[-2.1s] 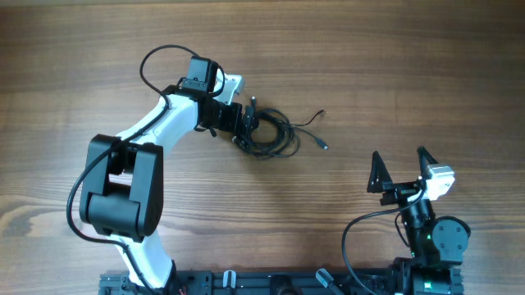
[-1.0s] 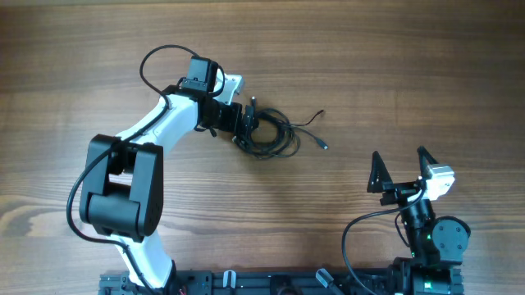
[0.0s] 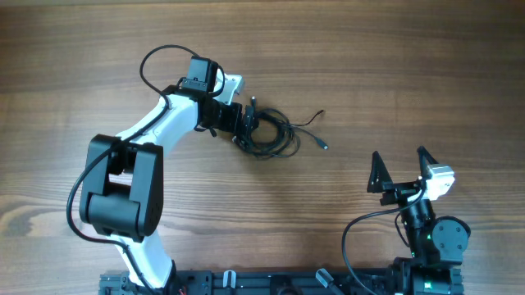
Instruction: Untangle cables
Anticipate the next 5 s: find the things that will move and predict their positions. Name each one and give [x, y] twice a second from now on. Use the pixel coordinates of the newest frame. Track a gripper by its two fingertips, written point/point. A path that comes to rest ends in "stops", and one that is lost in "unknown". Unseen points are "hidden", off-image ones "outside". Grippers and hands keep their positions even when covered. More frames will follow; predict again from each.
robot's right gripper: [376, 152]/[418, 147] [376, 152]/[418, 147] [376, 152]/[418, 147] [376, 152]/[418, 147] [376, 152]/[418, 147] [376, 152]/[418, 147] [376, 152]/[418, 147] [381, 151]/[424, 148] [365, 155]/[401, 144] [370, 118]/[407, 119] [298, 114]/[331, 116]

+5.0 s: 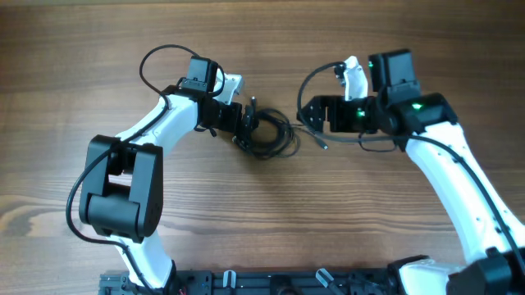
robot's left gripper: [229, 118]/[259, 125] [229, 118]/[259, 125] [229, 118]/[259, 125] [231, 105]/[261, 113] [232, 120]/[255, 115] [228, 119]/[238, 119] [230, 123]/[243, 124] [240, 128]/[240, 128] stops
robot's right gripper: [298, 114]/[331, 116] [296, 109]/[327, 121] [296, 108]/[328, 120] [299, 109]/[325, 119] [309, 109]/[314, 110] [296, 110]/[301, 111] [263, 117]/[271, 121] [260, 117]/[268, 121] [248, 120]/[258, 125] [252, 124]/[252, 124] [272, 88]/[272, 88]

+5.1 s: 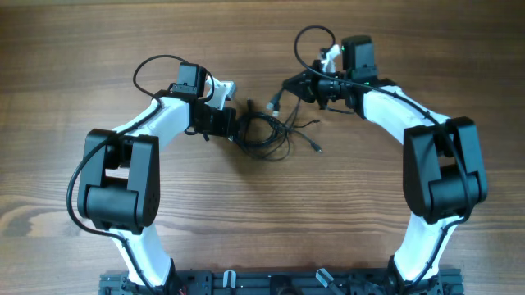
black cable with black plugs: [267, 132] [267, 121] [264, 107] [263, 106] [260, 102] [256, 98] [257, 97] [263, 103] [267, 99] [253, 91] [254, 95]
black cable with silver plugs: [272, 129] [286, 125] [266, 112] [265, 111] [263, 106] [260, 101] [264, 100] [276, 103] [274, 99] [253, 97] [255, 102]
thin black cable: [267, 137] [266, 125] [258, 111] [257, 110] [254, 106] [251, 102] [252, 102] [258, 106] [258, 99] [249, 93] [248, 102]
robot's left gripper: [239, 128]/[239, 128] [236, 109]/[236, 109] [235, 90]/[235, 90] [236, 89]/[236, 89] [239, 90]/[239, 90] [235, 87]/[235, 87] [241, 89]/[241, 89] [231, 99]/[231, 99] [220, 119]/[220, 119] [228, 72]/[228, 72] [259, 93]/[259, 93]
robot's right gripper: [285, 84]/[285, 85] [343, 113]/[345, 116] [323, 83]/[333, 92] [250, 95]/[260, 102] [234, 97]/[248, 107] [225, 87]/[243, 100] [229, 84]/[229, 84] [288, 83]/[288, 84] [371, 82]/[372, 83] [354, 80]/[365, 91] [268, 111]/[278, 120]

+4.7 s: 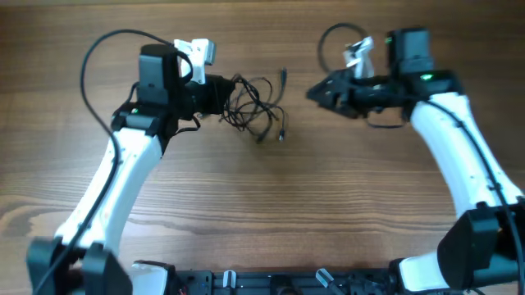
black cable with black plugs: [254, 101] [254, 91] [254, 81] [255, 76] [263, 76] [265, 79] [247, 87] [221, 95] [208, 107] [215, 122] [217, 126]
black cable with silver plugs: [253, 109] [256, 97] [258, 84] [260, 78] [267, 79] [274, 83] [276, 90] [277, 96] [292, 118] [301, 151] [297, 161]
thin black cable: [250, 105] [247, 100] [244, 94] [244, 92] [251, 95] [256, 98] [232, 102] [191, 107] [167, 113] [185, 127] [197, 134]
robot's left gripper: [235, 85]/[235, 85] [259, 83]/[259, 83] [247, 63]/[247, 63] [246, 48]/[246, 48] [262, 53]/[262, 53] [267, 55]/[267, 55] [221, 86]/[222, 86] [142, 84]/[142, 84] [124, 100]/[124, 99] [163, 98]/[186, 75] [131, 107]/[171, 89]
robot's right gripper: [305, 95]/[316, 102] [256, 106]/[267, 118] [250, 68]/[257, 80] [243, 67]/[248, 71] [246, 59]/[251, 64] [248, 65]/[248, 65] [274, 65]/[274, 65] [336, 55]/[336, 55] [372, 111]/[372, 111] [353, 105]/[382, 122] [323, 116]/[350, 127]

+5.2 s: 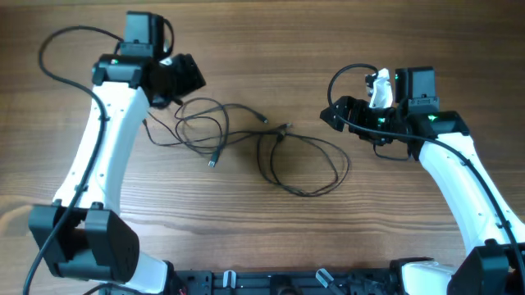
black cable with black plugs: [217, 125] [219, 118] [233, 108] [249, 99] [245, 95] [244, 94] [244, 94] [246, 91] [270, 78] [351, 72] [390, 100]
black cable with silver plugs: [297, 161] [297, 161] [297, 159] [298, 158] [298, 158] [298, 158] [298, 158] [297, 156] [294, 150] [298, 157] [298, 157]
thin black cable: [197, 134] [192, 132] [190, 123] [190, 114] [189, 113] [189, 113] [189, 113] [190, 112] [192, 110] [198, 113] [199, 113]
robot's left gripper: [177, 90]/[200, 77] [208, 98]/[208, 98] [257, 35]/[257, 35] [256, 93]/[291, 88] [193, 113]/[219, 101] [193, 119]/[220, 107] [199, 122]/[217, 113] [205, 120]/[205, 120] [205, 117]/[205, 117] stops
robot's right gripper: [323, 115]/[350, 126] [325, 114]/[353, 125] [309, 86]/[330, 82] [307, 97]/[330, 98] [256, 103]/[268, 101] [240, 89]/[254, 89] [236, 104]/[255, 103] [248, 110]/[249, 110] [257, 43]/[257, 43] outside outside

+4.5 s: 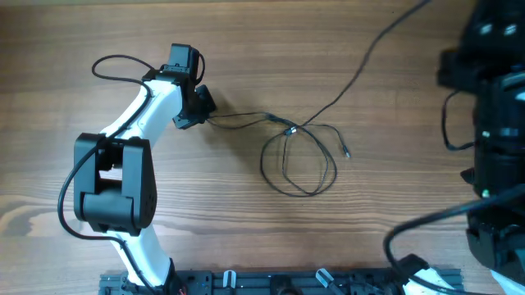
black cable with black plugs: [357, 72] [392, 103] [428, 133] [446, 142] [446, 135] stops
robot's left gripper: [204, 116]/[204, 116] [204, 115]/[204, 115] [204, 116]/[204, 115] [192, 122]/[217, 109] [231, 106]/[266, 93] [242, 115]/[270, 102] [238, 125]/[260, 111] [239, 121]/[253, 109] [229, 68]/[229, 68] [205, 139]/[224, 125] [219, 141]/[224, 135]
robot's right gripper: outside outside [505, 59]/[505, 59] [461, 112]/[487, 149] [388, 120]/[424, 139] [398, 107]/[435, 123] [391, 97]/[423, 112] [295, 88]/[325, 80] [280, 98]/[305, 90] [261, 116]/[276, 102] [280, 113]/[281, 111]

